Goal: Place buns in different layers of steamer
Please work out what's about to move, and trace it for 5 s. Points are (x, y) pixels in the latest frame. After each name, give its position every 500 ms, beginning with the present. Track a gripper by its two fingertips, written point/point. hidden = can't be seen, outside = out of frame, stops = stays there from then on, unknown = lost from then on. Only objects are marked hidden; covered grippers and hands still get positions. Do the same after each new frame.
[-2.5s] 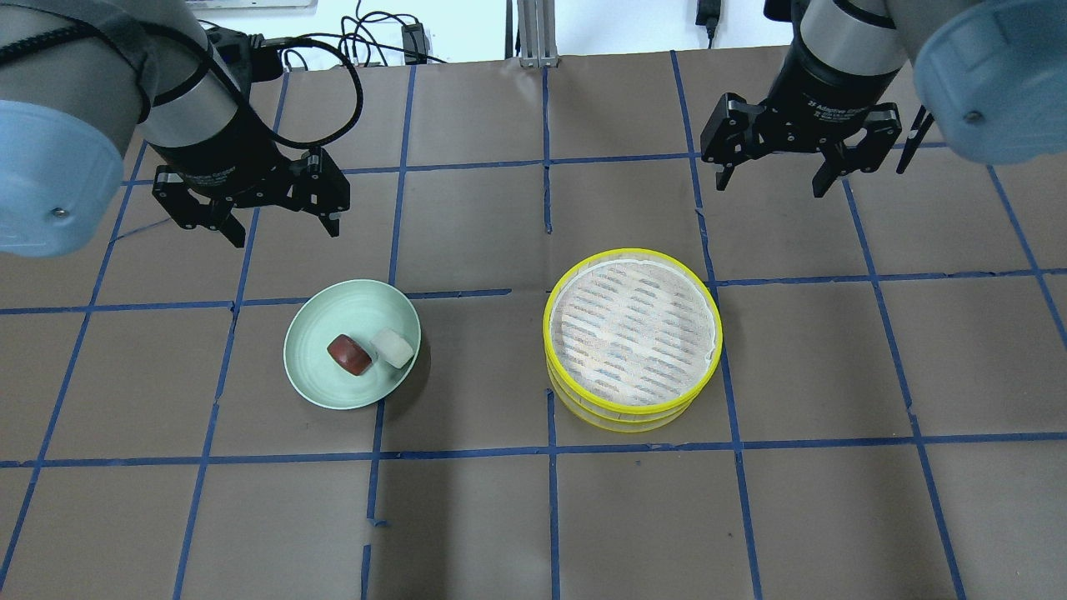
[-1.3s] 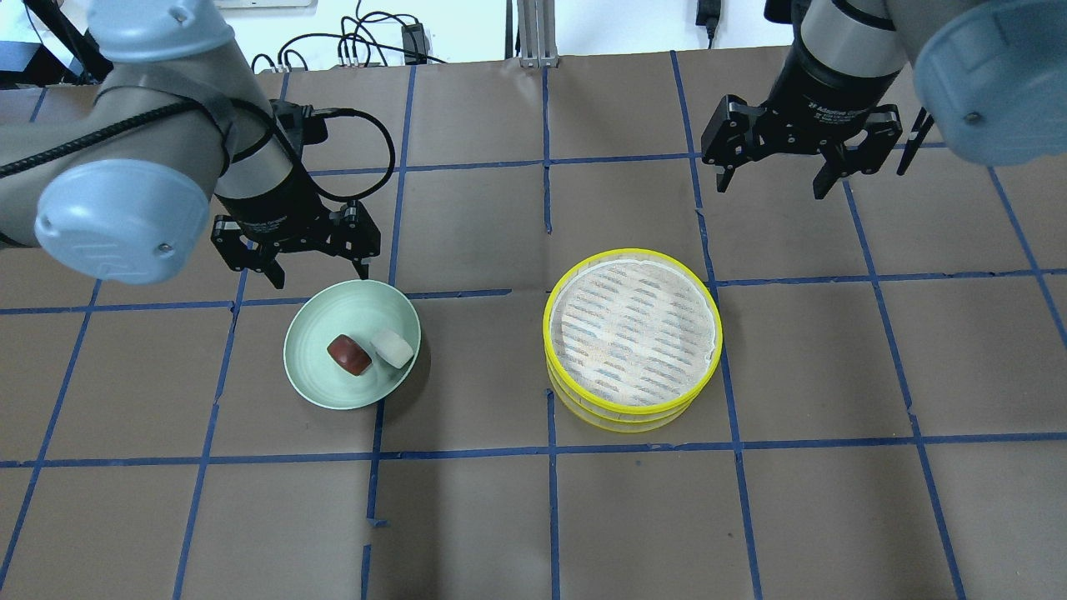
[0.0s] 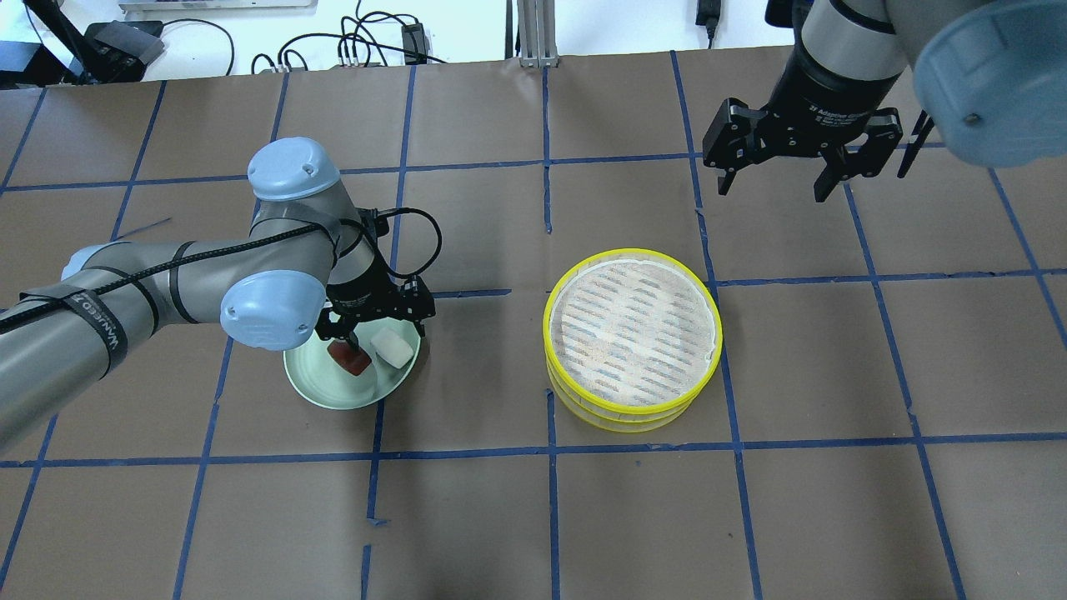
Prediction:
white bun: (394, 348) (394, 348) (394, 348) (394, 348) (394, 348) (394, 348) (396, 348) (398, 346) (398, 327) (415, 301) (503, 306)
yellow-rimmed steamer layer: (634, 335) (634, 335) (634, 335) (634, 335) (634, 335) (634, 336) (635, 338) (643, 335) (716, 315) (819, 303) (833, 306)
robot's left gripper: (360, 346)/(420, 332) (371, 343)/(416, 333) (388, 342)/(398, 340) (389, 323)/(389, 322) (376, 322)/(400, 317) (360, 335)/(419, 322) (364, 340)/(419, 328) (391, 347)/(402, 345) (389, 318)/(392, 317) (396, 287)/(399, 286) (482, 296)/(486, 295)
robot's right gripper: (727, 185)/(815, 192) (727, 186)/(816, 193) (728, 185)/(816, 192) (723, 206)/(810, 212) (704, 279)/(776, 281) (694, 311)/(760, 312) (706, 328)/(741, 328) (725, 324)/(731, 324) (816, 288)/(823, 288) (930, 277)/(937, 276) (943, 278)/(949, 277)

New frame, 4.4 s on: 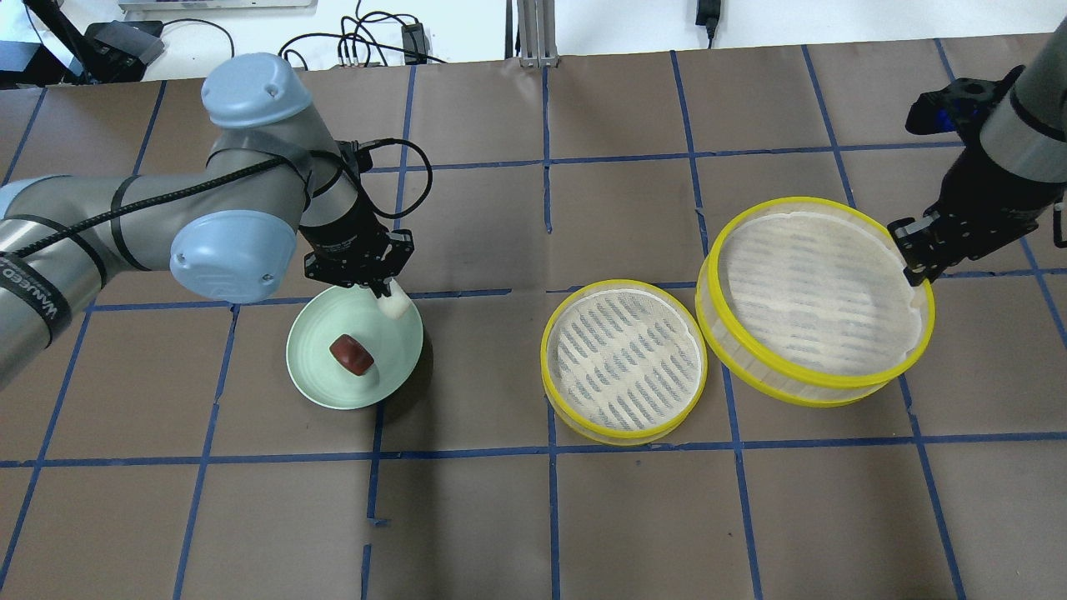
white bun: (392, 300) (480, 305) (566, 311) (600, 334) (628, 326) (634, 320) hidden hidden hidden hidden hidden
yellow-rimmed steamer layer: (815, 302) (830, 305) (844, 308) (844, 311) (837, 313) (787, 318) (685, 318) (640, 328) (628, 336) (629, 340) (625, 347)
robot's left gripper: (385, 293)/(388, 293) (458, 292)/(461, 291) (556, 303)/(559, 302) (604, 317)/(607, 315) (585, 330)/(626, 312) (490, 272)/(558, 263) (361, 286)/(425, 277) (324, 331)/(384, 309) (325, 354)/(383, 325) (324, 365)/(382, 335) (328, 368)/(383, 341)
robot's right gripper: (913, 276)/(920, 275) (942, 278)/(949, 277) (943, 279)/(951, 278) (943, 280)/(950, 279) (939, 283)/(946, 282) (903, 294)/(910, 293) (775, 291)/(781, 290) (711, 302)/(717, 301) (716, 311)/(722, 310) (716, 314)/(722, 313) (711, 324)/(716, 323)

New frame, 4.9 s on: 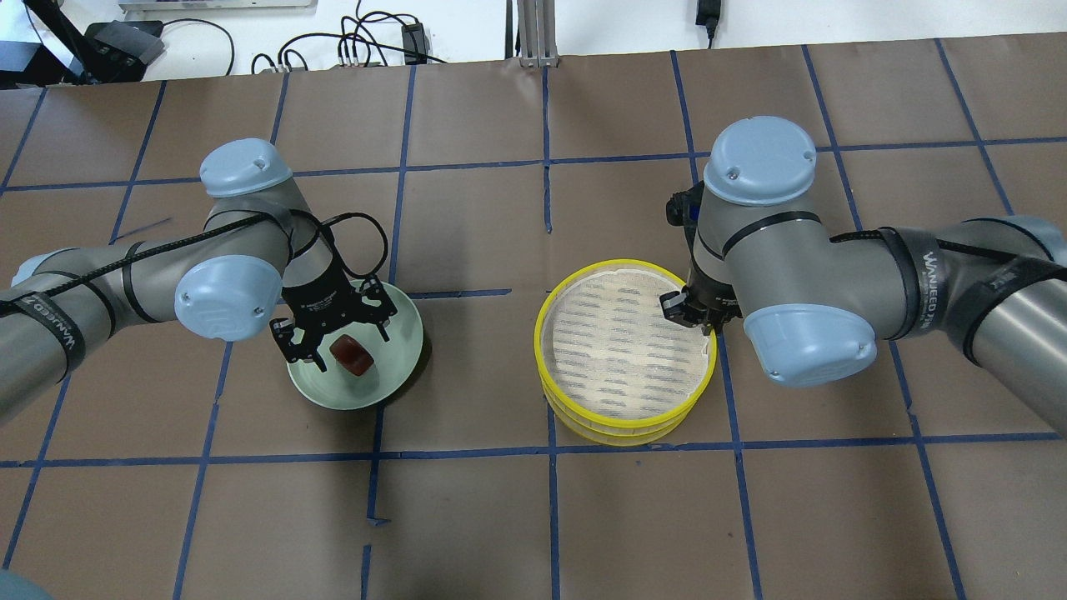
reddish-brown bun: (348, 355) (351, 355) (352, 345) (361, 301) (431, 272) (544, 275) (627, 289) (630, 304) stops
robot's left gripper: (327, 367)/(383, 340) (334, 368)/(376, 349) (350, 349)/(355, 348) (352, 303)/(356, 301) (430, 274)/(434, 272) (563, 261)/(567, 258) (617, 290)/(631, 280) (556, 276)/(624, 245) (389, 213)/(456, 195) (220, 213)/(294, 195) (152, 235)/(239, 224)
robot's right gripper: (711, 322)/(717, 322) (711, 327)/(717, 326) (712, 289)/(760, 283) (749, 193)/(839, 191) (757, 185)/(848, 185) (756, 190)/(847, 190) (754, 192)/(845, 192) (751, 192)/(841, 193) (725, 185)/(814, 187) (708, 179)/(797, 179) (717, 178)/(807, 179)

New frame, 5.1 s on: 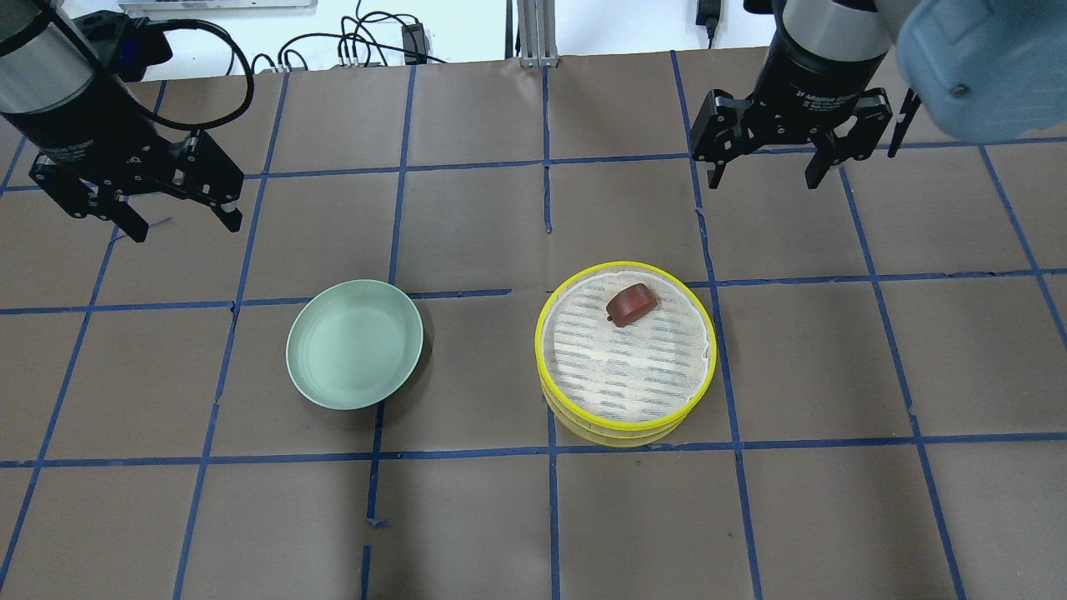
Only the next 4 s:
robot's left gripper: (147, 236)/(234, 227) (141, 235)/(231, 233) (197, 218)/(283, 219) (202, 216)/(288, 219) (207, 221)/(294, 217) stops

